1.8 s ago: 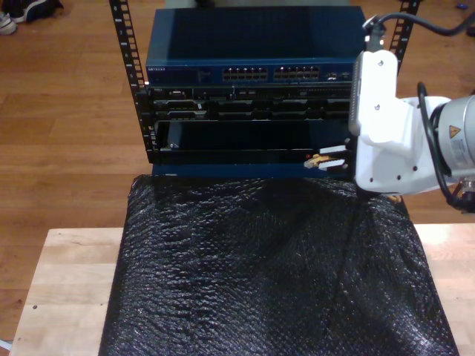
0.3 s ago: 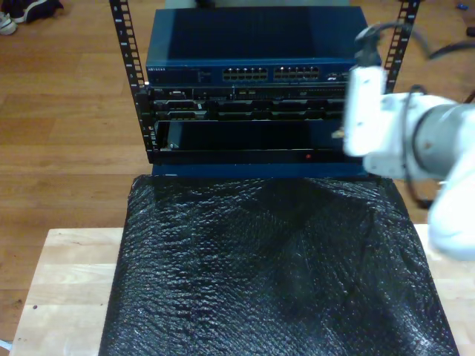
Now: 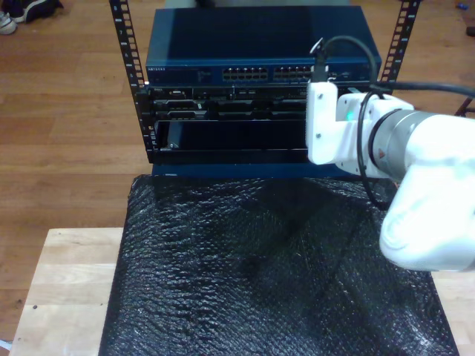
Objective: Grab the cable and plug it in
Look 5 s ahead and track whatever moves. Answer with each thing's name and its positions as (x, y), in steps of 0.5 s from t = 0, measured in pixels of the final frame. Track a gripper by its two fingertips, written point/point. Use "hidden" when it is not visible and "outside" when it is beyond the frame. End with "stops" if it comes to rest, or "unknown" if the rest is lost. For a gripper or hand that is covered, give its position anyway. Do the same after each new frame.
yellow ethernet cable: (361, 151) (350, 147) (349, 140) (344, 146) (341, 141) (340, 136) (341, 132) (343, 127) (346, 124) stops
robot's right gripper: (330, 128)/(330, 122) (323, 126)/(322, 120) (325, 112)/(325, 106) (317, 119)/(317, 114) (321, 115)/(321, 110) (316, 91)/(316, 86) (318, 89)/(318, 84) (320, 87)/(320, 83) (330, 82)/(330, 77) (329, 87)/(330, 83) (325, 86)/(325, 82)

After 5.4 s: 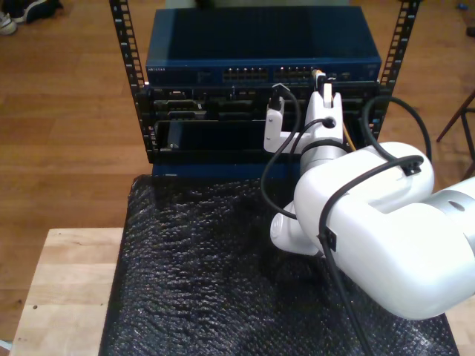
yellow ethernet cable: (343, 125) (342, 124) (341, 123) (339, 122) (345, 122) (341, 122) (334, 125) stops
robot's right gripper: (323, 84)/(324, 80) (322, 83)/(323, 79) (321, 82)/(322, 78) (323, 78)/(324, 74) (331, 93)/(333, 81) (345, 129)/(348, 109) (400, 149)/(405, 119) outside outside outside outside

